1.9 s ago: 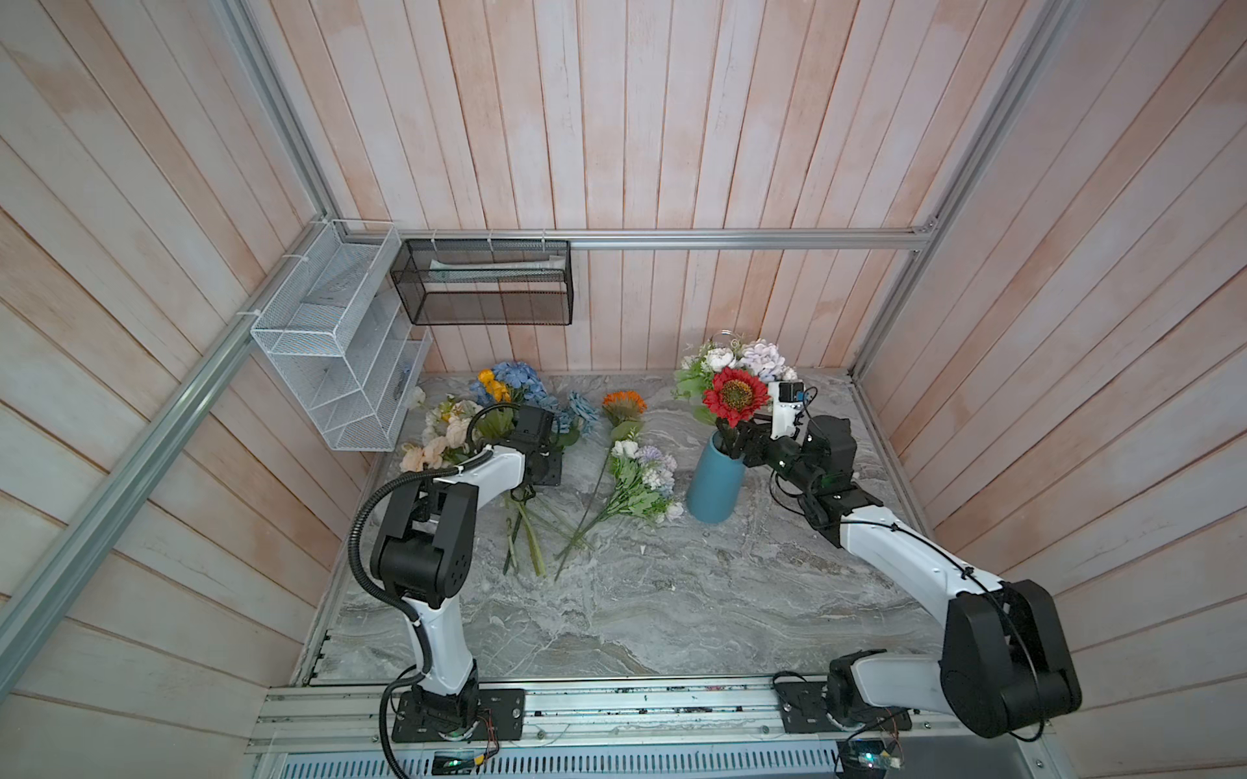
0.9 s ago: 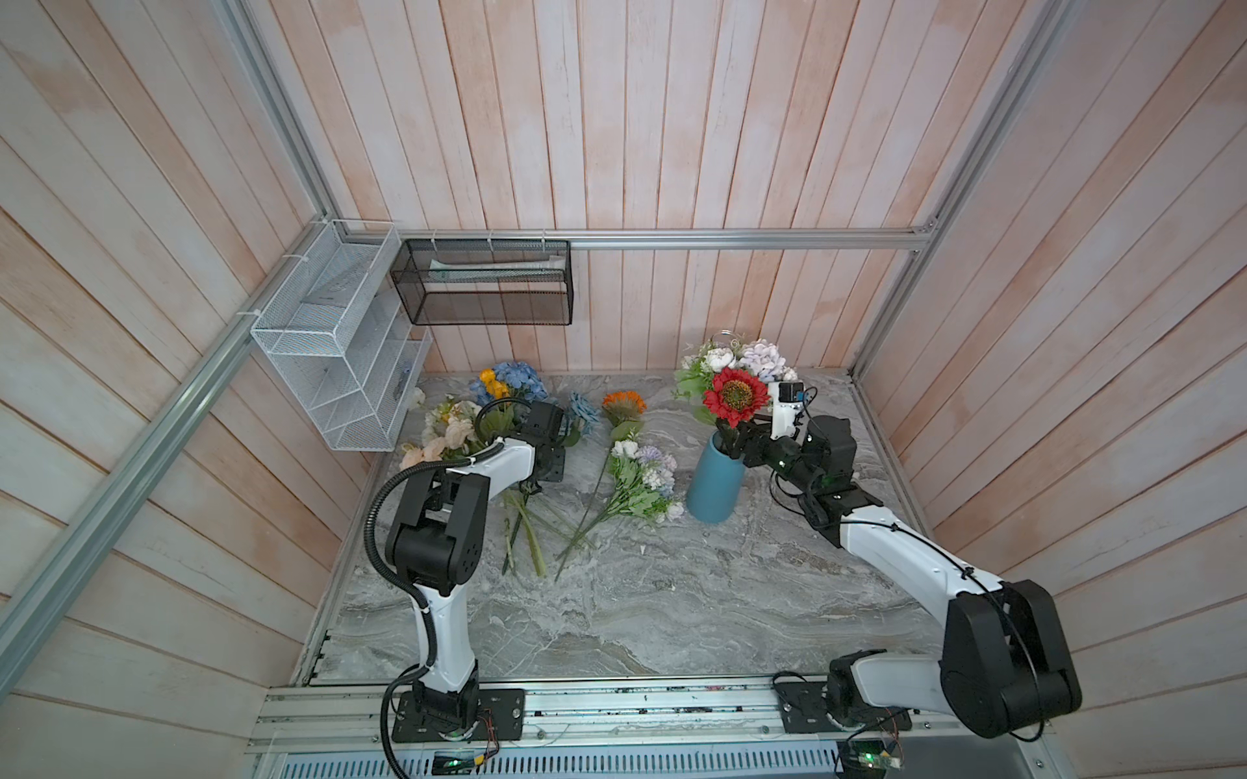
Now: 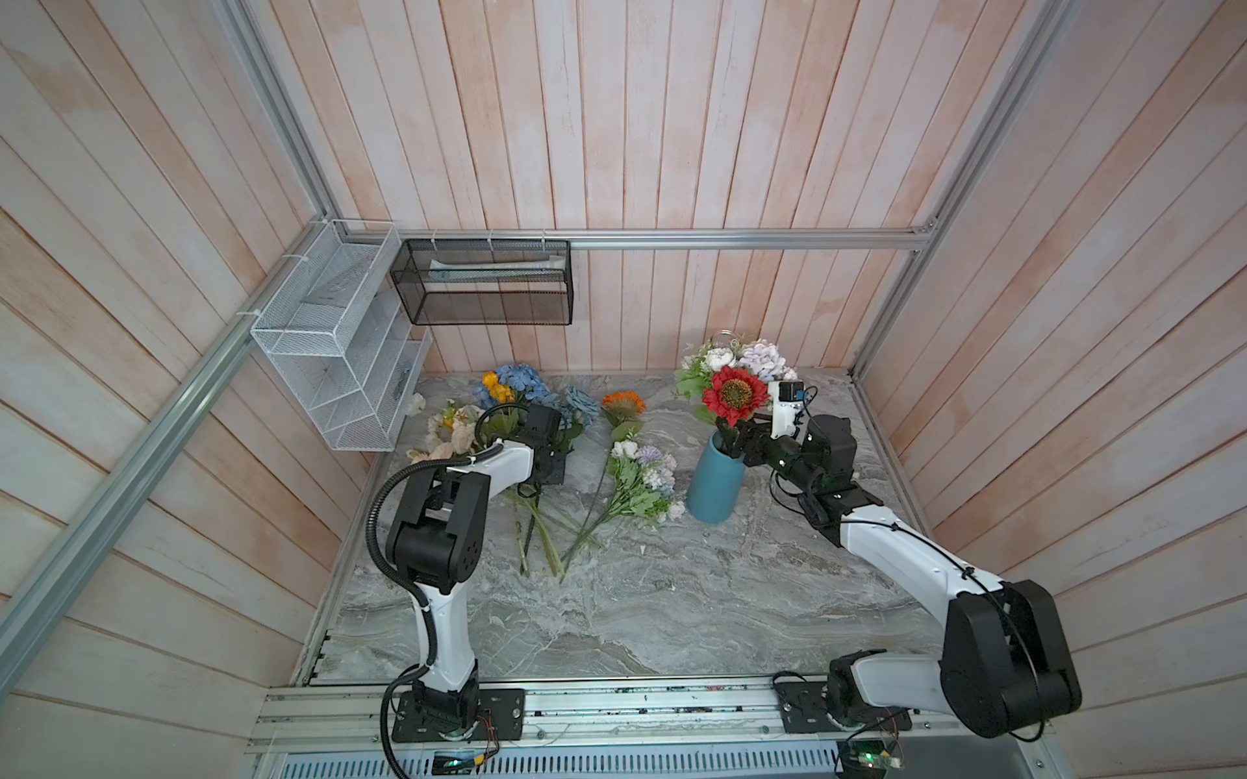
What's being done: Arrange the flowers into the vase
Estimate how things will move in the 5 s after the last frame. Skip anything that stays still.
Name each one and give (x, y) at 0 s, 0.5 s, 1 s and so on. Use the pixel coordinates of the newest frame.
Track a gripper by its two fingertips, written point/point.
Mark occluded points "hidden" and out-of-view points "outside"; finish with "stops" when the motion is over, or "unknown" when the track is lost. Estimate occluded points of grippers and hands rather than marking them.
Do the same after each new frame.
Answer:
dusty blue rose bouquet: (563, 430) (564, 405) (563, 375) (572, 352) (598, 334) (611, 309) (634, 323) (647, 326) (643, 316) (677, 348) (701, 380)
yellow poppy stem: (499, 436) (497, 446) (492, 467) stops
blue hydrangea stem: (520, 423) (529, 418) (542, 418) (544, 432) (549, 440) stops
peach rose spray: (460, 454) (467, 469) (472, 485) stops
robot's left gripper: (545, 473)/(548, 473) (561, 443)/(562, 443) (569, 427)/(569, 427) (572, 393)/(573, 393) (634, 380)/(635, 381) (657, 338)/(658, 338) (678, 355)/(679, 356) (688, 363)/(689, 363) (684, 347)/(685, 347) (708, 374)/(709, 375) (716, 418)/(716, 419)

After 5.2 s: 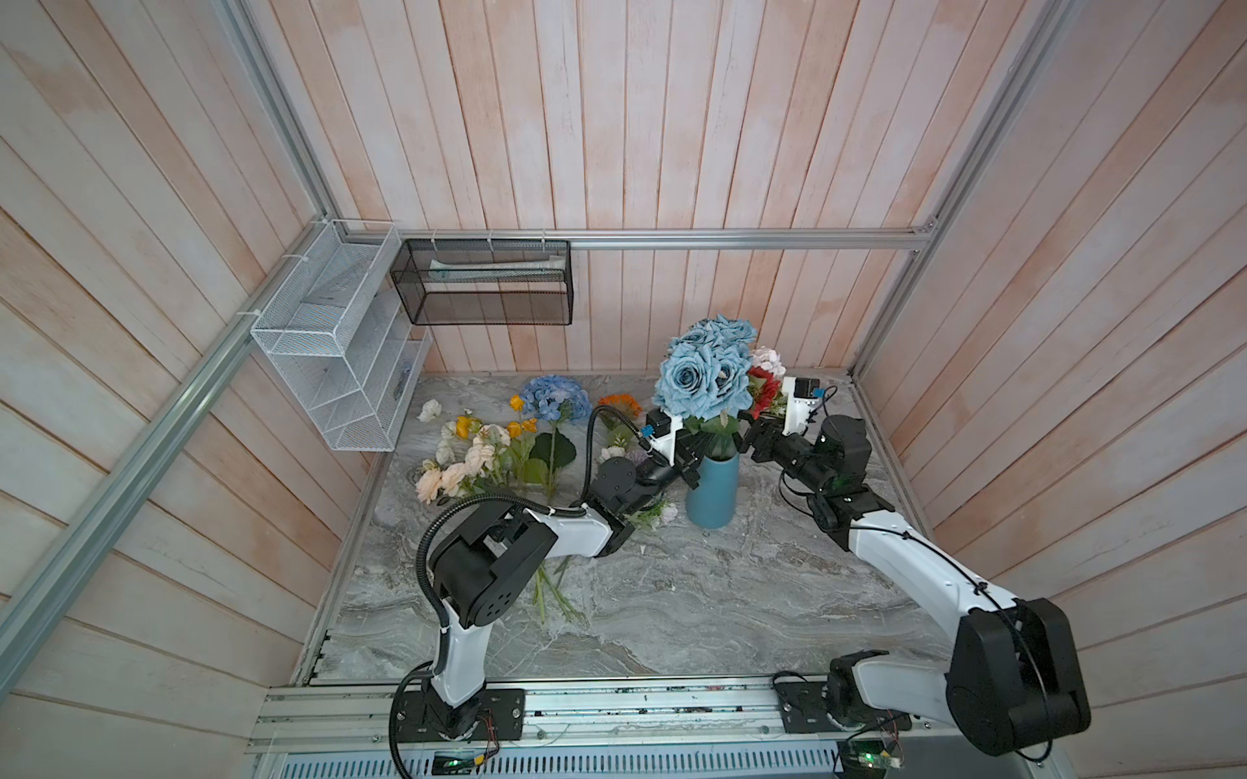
yellow poppy stem: (501, 464) (501, 464) (501, 464) (501, 464) (501, 464) (501, 464) (501, 464) (501, 464) (501, 464) (501, 459) (493, 417)
pale pink and white flower bunch: (744, 378) (754, 382) (756, 382) (760, 382) (764, 384) (768, 387) stops
robot's left gripper: (718, 424)/(718, 425) (715, 420)/(738, 441) (695, 422)/(724, 445) (675, 418)/(703, 437) (656, 408)/(684, 423) (600, 423)/(633, 433) (516, 448)/(547, 441) (511, 463)/(531, 458) (514, 483)/(531, 480) (523, 483)/(525, 482) (527, 448)/(529, 448)
robot's right gripper: (726, 412)/(751, 412) (730, 416)/(756, 416) (729, 431)/(762, 425) (723, 447)/(751, 436) (709, 447)/(733, 435) (712, 434)/(733, 425) stops

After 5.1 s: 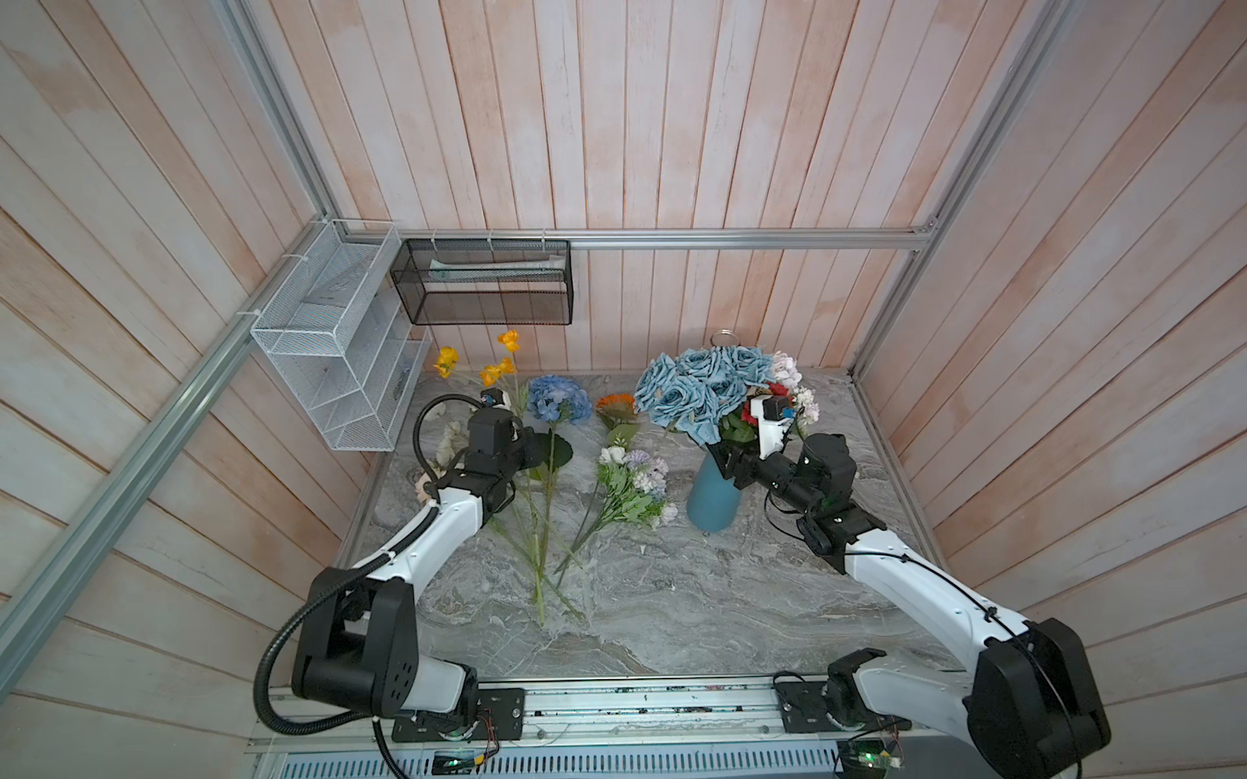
yellow poppy stem: (491, 407) (490, 375) (498, 356) (522, 361) (534, 339) (612, 345) (617, 329) (616, 312) (648, 314) (686, 332) (712, 345)
peach rose spray: (473, 483) (476, 490) (484, 499) stops
robot's left gripper: (527, 437)/(528, 437) (536, 415)/(538, 415) (547, 417)/(549, 417) (563, 423)/(565, 423) (587, 405)/(588, 407) (654, 431)/(655, 433) (671, 404)/(673, 406) (684, 384)/(686, 386) (712, 379)/(714, 381) (748, 400)/(750, 402) (757, 404)/(759, 407)
robot's right gripper: (706, 437)/(726, 428) (705, 436)/(726, 427) (706, 433)/(730, 424) (708, 432)/(732, 423) (710, 423)/(734, 415) (714, 419)/(737, 415) (712, 428)/(736, 422) (718, 439)/(743, 433) (732, 430)/(759, 424) stops

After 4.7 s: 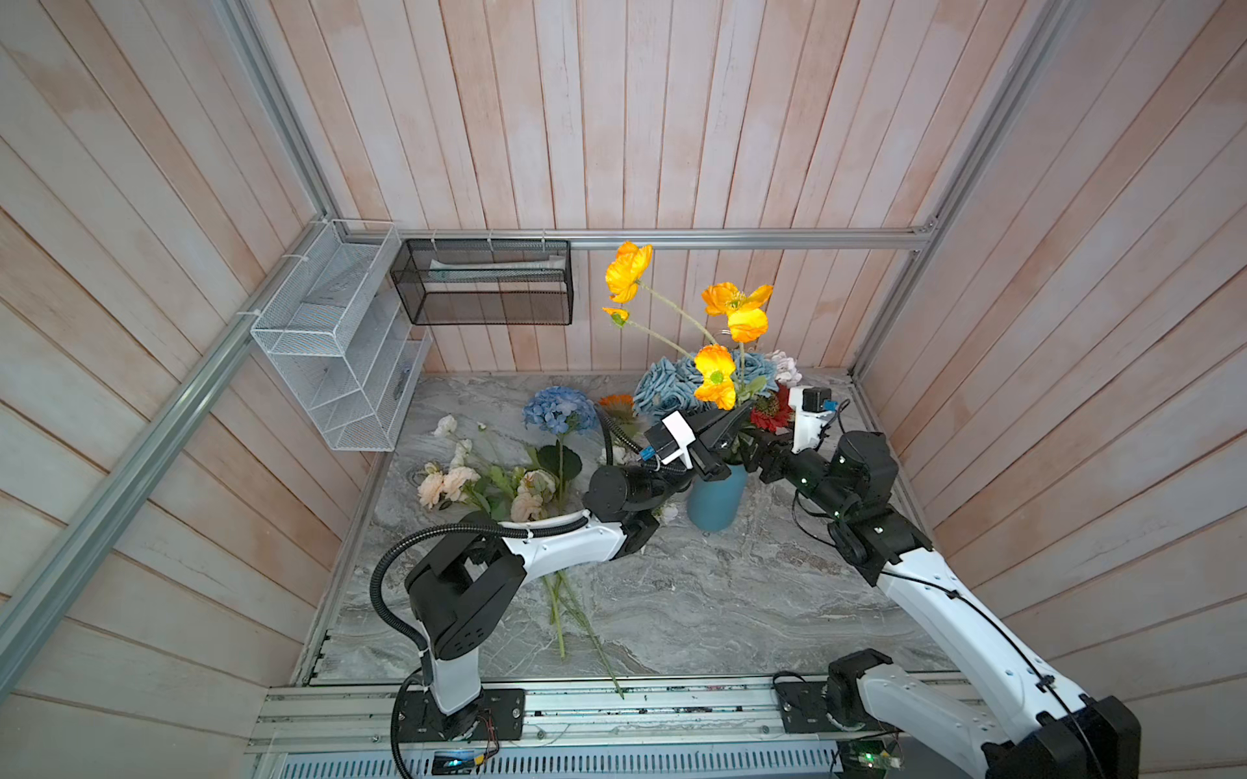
yellow poppy stem: (699, 341) (723, 349) (717, 360) (691, 375) (676, 385) (671, 385) (664, 384) (659, 385) (664, 384) (710, 359) (711, 365)
pale pink and white flower bunch: (774, 389) (774, 389) (774, 389) (774, 389) (774, 389) (774, 389) (774, 389) (774, 389) (774, 391) (787, 408) (789, 411)
robot's left gripper: (750, 397)/(752, 399) (756, 412)/(758, 414) (750, 424)/(752, 426) (738, 432)/(749, 442) (720, 444)/(747, 469) (683, 455)/(714, 479) (656, 461)/(688, 479) (652, 459)/(684, 476) stops
robot's right gripper: (733, 426)/(760, 420) (732, 429)/(760, 424) (732, 430)/(760, 424) (736, 432)/(765, 427) (741, 446)/(769, 439) (712, 451)/(725, 439) (717, 435)/(731, 426) (709, 435)/(720, 428) (704, 442)/(713, 436) (713, 445)/(715, 444) (709, 453)/(720, 446)

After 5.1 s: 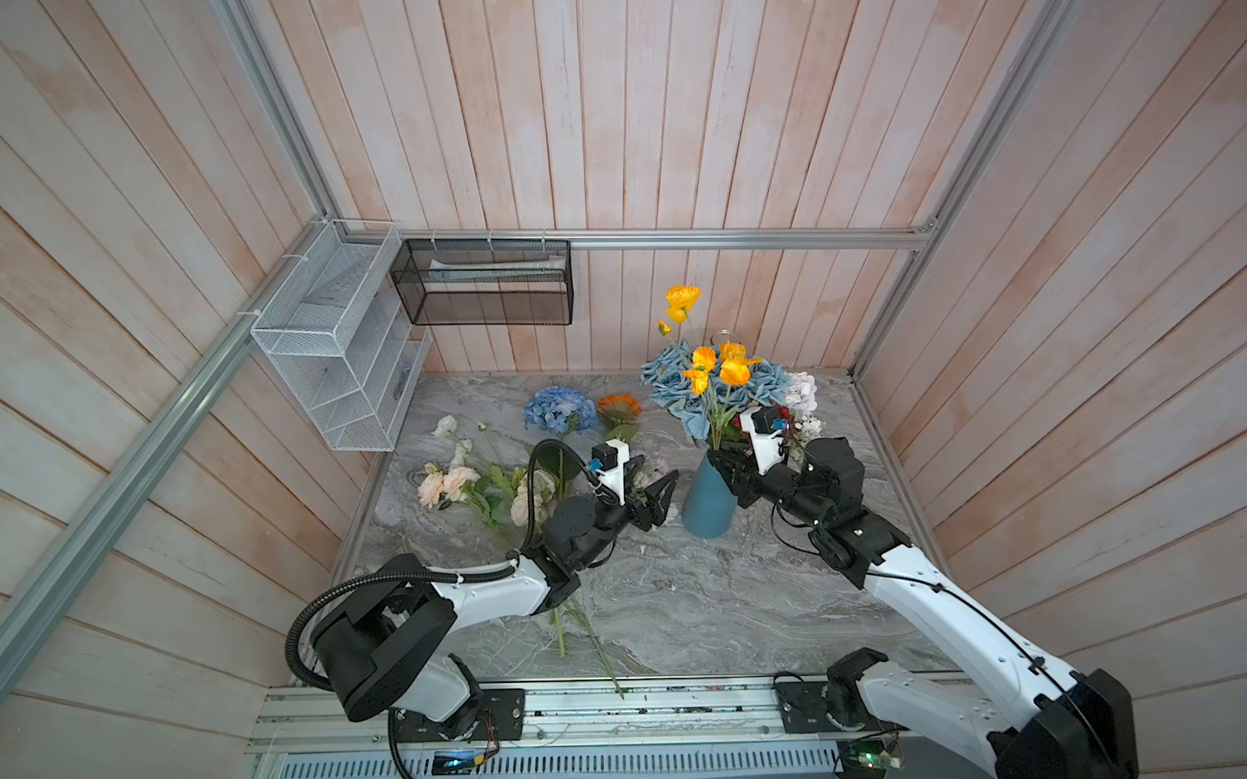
dusty blue rose bouquet: (713, 399) (713, 399) (713, 399) (713, 399) (713, 399) (713, 399) (713, 399) (711, 397) (793, 378) (822, 353) (824, 351)
yellow poppy stem: (709, 368) (705, 368) (703, 368) (705, 371) (705, 372) (705, 372) (705, 372) (699, 376) (781, 351) (807, 316) (808, 313)
teal vase: (711, 495) (711, 495) (711, 495) (711, 495) (711, 495) (711, 495) (711, 495) (711, 495) (781, 481) (805, 464) (807, 459)
red flower: (762, 425) (760, 425) (760, 425) (761, 428) (762, 428) (762, 428) (762, 428) (762, 428) (832, 413) (855, 370) (858, 367)
pale pink and white flower bunch: (789, 411) (789, 411) (789, 411) (791, 414) (791, 415) (791, 415) (791, 415) (789, 411) (869, 407) (890, 374) (892, 371)
robot's left gripper: (644, 458)/(677, 473) (642, 458)/(675, 473) (641, 458)/(674, 472) (622, 449)/(655, 458) (609, 451)/(648, 458) (607, 454)/(648, 461) (606, 454)/(647, 461) (603, 456)/(644, 462) (596, 456)/(638, 461) stops
robot's right gripper: (709, 452)/(721, 444) (713, 433)/(721, 427) (714, 441)/(718, 438) (700, 481)/(716, 467) (702, 509)/(739, 499) (703, 481)/(743, 471) (697, 471)/(739, 458) (701, 465)/(735, 452) (771, 445)/(809, 442) (799, 418)/(838, 421) (801, 422)/(840, 424)

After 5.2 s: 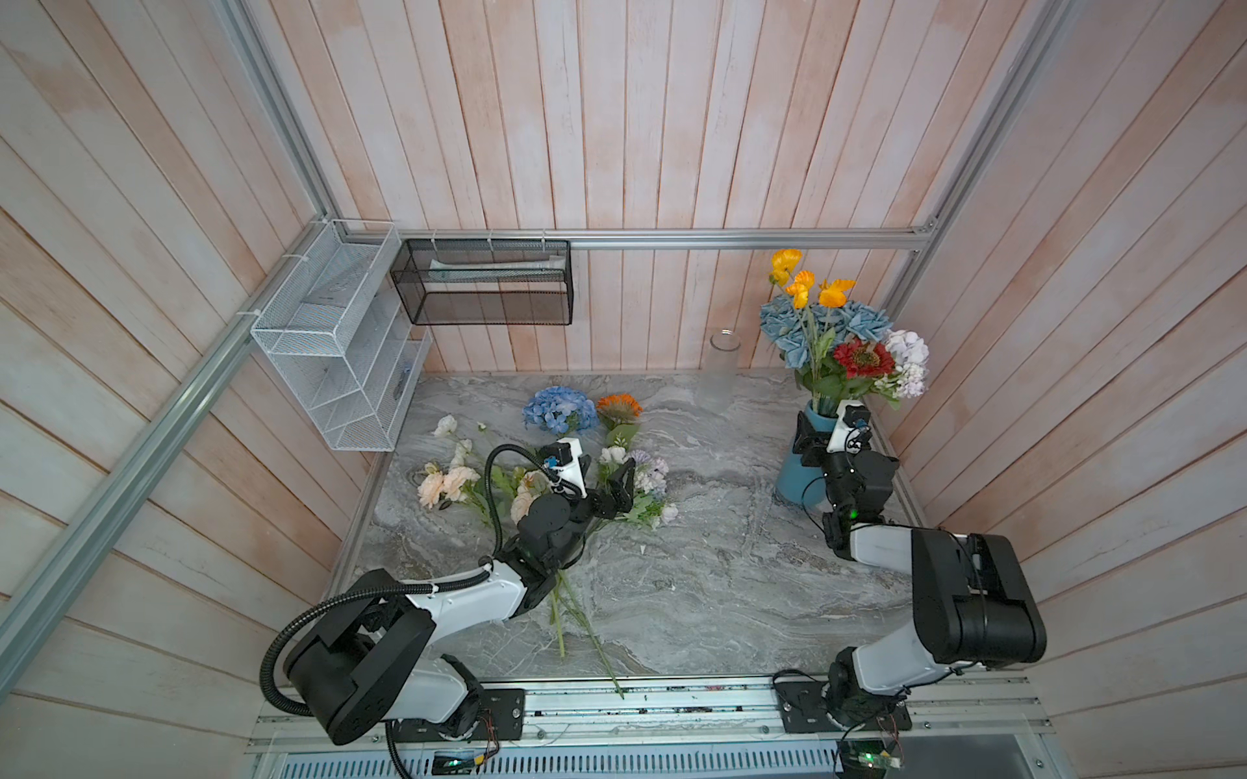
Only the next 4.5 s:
robot's left gripper: (590, 457)/(633, 461) (591, 459)/(633, 463) (592, 460)/(634, 463) (592, 460)/(633, 463) (584, 459)/(626, 461) (545, 447)/(585, 442) (512, 458)/(551, 448) stops
robot's right gripper: (802, 412)/(841, 413) (800, 396)/(837, 396) (801, 405)/(838, 406) (807, 398)/(854, 400) (808, 429)/(852, 440) (724, 458)/(759, 462) (695, 380)/(736, 384) (705, 360)/(746, 363) (699, 347)/(738, 346) (708, 341)/(735, 338)

